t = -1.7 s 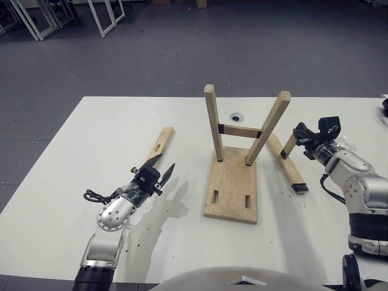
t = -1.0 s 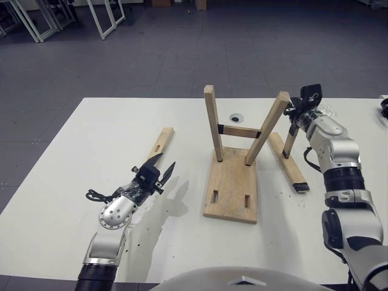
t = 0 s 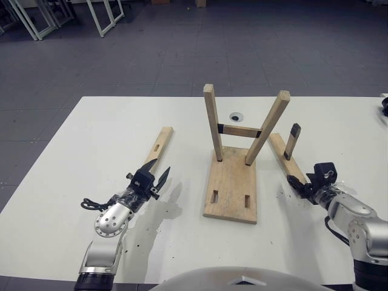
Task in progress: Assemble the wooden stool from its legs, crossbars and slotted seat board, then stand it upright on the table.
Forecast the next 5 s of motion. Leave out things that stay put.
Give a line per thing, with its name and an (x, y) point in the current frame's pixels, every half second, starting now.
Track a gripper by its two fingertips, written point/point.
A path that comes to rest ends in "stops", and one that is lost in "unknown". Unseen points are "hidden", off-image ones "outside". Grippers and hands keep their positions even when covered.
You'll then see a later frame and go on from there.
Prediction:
slotted wooden seat board: (232, 184) (232, 184) (232, 184) (232, 184) (232, 184) (232, 184) (232, 184) (232, 184) (233, 183) (233, 179) (233, 175)
wooden stool leg: (214, 123) (214, 123) (214, 123) (214, 123) (214, 123) (214, 123) (214, 123) (214, 123) (212, 124) (209, 121) (207, 119)
wooden stool leg: (267, 127) (267, 127) (267, 127) (267, 127) (267, 127) (267, 127) (267, 127) (267, 127) (265, 126) (261, 121) (259, 118)
wooden stool leg: (289, 164) (302, 102) (316, 40) (267, 13) (190, 37) (164, 55) (158, 77) (191, 142) (203, 168) (206, 173) (207, 174)
wooden crossbar with black ends: (240, 131) (240, 131) (240, 131) (240, 131) (240, 131) (240, 131) (240, 131) (240, 131) (238, 131) (234, 127) (232, 124)
wooden crossbar with black ends: (292, 142) (311, 84) (329, 25) hidden (201, 8) (196, 12) (203, 40) (232, 137) (240, 173) (243, 176) (245, 176)
left gripper: (158, 159)/(170, 167) (148, 135)/(163, 142) (138, 111)/(155, 117) (165, 77)/(168, 84) (186, 59)/(189, 72) (186, 59)/(192, 69) (186, 87)/(185, 91) (203, 146)/(207, 160) (209, 169)/(215, 187) (207, 176)/(211, 199) (185, 137)/(195, 168)
right gripper: (287, 176)/(305, 174) (300, 124)/(318, 123) (313, 71)/(332, 72) (275, 47)/(286, 60) (223, 79)/(234, 94) (210, 101)/(219, 98) (230, 140)/(235, 130) (243, 187)/(247, 170) (249, 200)/(252, 179) (255, 191)/(261, 173) (259, 185)/(267, 170)

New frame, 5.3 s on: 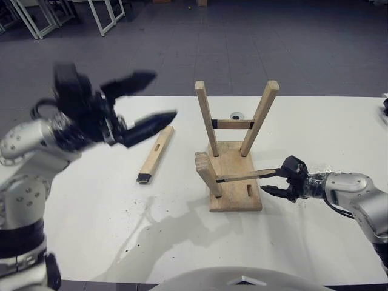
wooden stool leg: (207, 174) (212, 172) (216, 171) (216, 171) (216, 171) (216, 171) (216, 171) (216, 171) (216, 171) (215, 171) (199, 165)
wooden stool leg: (155, 154) (155, 154) (155, 154) (155, 154) (154, 121) (153, 38) (197, 37) (223, 46) (266, 58) (300, 102) (265, 149)
wooden crossbar with black ends: (245, 176) (249, 171) (252, 169) (252, 169) (252, 169) (252, 169) (252, 169) (252, 169) (252, 169) (251, 169) (234, 170)
left gripper: (156, 75)/(177, 112) (228, 82)/(247, 114) (164, 113)/(189, 130) (130, 151)/(152, 156) (138, 144)/(155, 146) (132, 80)/(153, 81) (164, 85)/(183, 91) (180, 99)/(195, 107) (180, 119)/(194, 128) (172, 140)/(186, 146) (163, 135)/(178, 142)
right gripper: (260, 187)/(269, 172) (260, 186)/(269, 172) (260, 187)/(269, 172) (260, 187)/(269, 172) (258, 162)/(266, 151) (252, 101)/(259, 97) (231, 71)/(236, 71) (214, 58)/(212, 61) (241, 69)/(240, 72) (275, 128)/(280, 121) (254, 168)/(261, 157)

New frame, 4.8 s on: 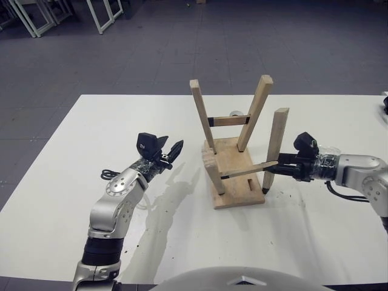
slotted wooden seat board: (233, 172) (217, 175) (217, 174) (219, 171) (219, 161) (230, 155) (231, 156) (229, 155) (226, 152) (224, 149) (222, 150)
wooden stool leg: (203, 117) (212, 112) (213, 112) (213, 110) (211, 103) (220, 99) (224, 99) (220, 97) (219, 94) (221, 91) (228, 93)
wooden stool leg: (255, 113) (261, 124) (261, 123) (261, 122) (256, 113) (264, 110) (267, 112) (264, 108) (263, 104) (264, 101) (265, 109)
wooden stool leg: (213, 171) (178, 157) (179, 155) (181, 152) (184, 142) (192, 136) (193, 134) (190, 135) (190, 133) (190, 126) (184, 118)
wooden stool leg: (275, 150) (252, 149) (241, 150) (259, 164) (255, 159) (247, 153) (251, 152) (249, 151) (245, 146) (243, 141) (226, 144)
wooden crossbar with black ends: (229, 121) (235, 124) (235, 123) (235, 121) (232, 113) (241, 109) (244, 110) (241, 107) (239, 104) (240, 102) (245, 106)
wooden crossbar with black ends: (249, 170) (212, 171) (212, 169) (214, 165) (215, 153) (219, 146) (221, 146) (219, 148) (216, 144) (215, 139) (205, 137)
left gripper: (169, 136)/(183, 140) (156, 133)/(169, 144) (157, 135)/(171, 145) (156, 135)/(171, 142) (98, 80)/(122, 87) (212, 98)/(224, 122) (228, 110)/(237, 132) (230, 119)/(237, 140) (219, 78)/(234, 102) (194, 36)/(217, 62) (186, 84)/(204, 109)
right gripper: (266, 169)/(271, 156) (236, 167)/(245, 157) (227, 165)/(236, 157) (236, 181)/(242, 167) (233, 173)/(239, 159) (231, 167)/(239, 153) (233, 166)/(242, 153) (232, 166)/(242, 153) (230, 162)/(239, 149) (239, 160)/(248, 146) (232, 151)/(241, 134)

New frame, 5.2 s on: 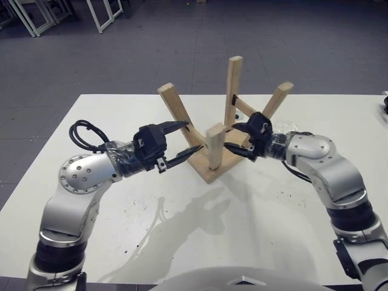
slotted wooden seat board: (221, 152) (224, 153) (224, 153) (224, 154) (230, 173) (241, 187) (242, 182) (242, 182) (239, 175) (231, 149) (215, 81)
wooden stool leg: (232, 94) (256, 104) (256, 104) (256, 105) (252, 125) (252, 152) (252, 155) (252, 155) (251, 155) (250, 155) hidden
wooden stool leg: (266, 115) (266, 136) (266, 136) (265, 137) (266, 138) (266, 129) (264, 128) (264, 128) (262, 125) (258, 121) (245, 126)
wooden stool leg: (181, 115) (192, 105) (192, 105) (191, 106) (190, 131) (196, 162) (196, 162) (196, 162) (196, 161) (195, 160) hidden
wooden stool leg: (215, 146) (188, 138) (188, 138) (187, 140) (187, 145) (193, 139) (196, 136) (196, 136) (196, 131) (192, 124) (181, 124)
wooden crossbar with black ends: (248, 110) (256, 123) (256, 123) (256, 124) (256, 134) (256, 143) (256, 144) (256, 144) (255, 141) (254, 137) hidden
wooden crossbar with black ends: (198, 136) (193, 123) (193, 123) (192, 125) (189, 130) (195, 154) (195, 154) (195, 154) hidden hidden hidden
left gripper: (189, 122)/(203, 146) (164, 130)/(174, 149) (173, 122)/(184, 146) (186, 130)/(197, 151) (190, 137)/(193, 146) (188, 123)/(187, 129) (162, 119)/(162, 126) (168, 159)/(170, 171) (185, 178)/(188, 190) (186, 150)/(187, 161) (165, 75)/(165, 91)
right gripper: (224, 144)/(232, 126) (219, 136)/(228, 116) (267, 112)/(273, 90) (260, 141)/(265, 124) (256, 135)/(258, 129) (252, 116)/(252, 122) (275, 110)/(277, 117) (291, 149)/(294, 143) (282, 173)/(287, 160) (264, 152)/(272, 145) (249, 79)/(255, 95)

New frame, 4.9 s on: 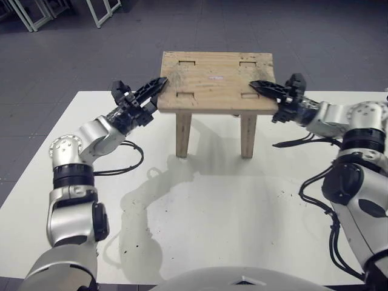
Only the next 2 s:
slotted wooden seat board: (218, 82) (204, 76) (204, 73) (204, 79) (204, 79)
wooden stool leg: (248, 127) (233, 125) (233, 123) (232, 126) (232, 126)
wooden stool leg: (183, 126) (173, 118) (172, 116) (173, 119) (173, 119)
left gripper: (168, 78)/(167, 92) (152, 63)/(159, 89) (125, 109)/(114, 114) (153, 116)/(173, 122) (155, 124)/(175, 128)
right gripper: (249, 84)/(257, 97) (250, 61)/(249, 87) (277, 101)/(279, 107) (259, 133)/(284, 129) (255, 134)/(279, 129)

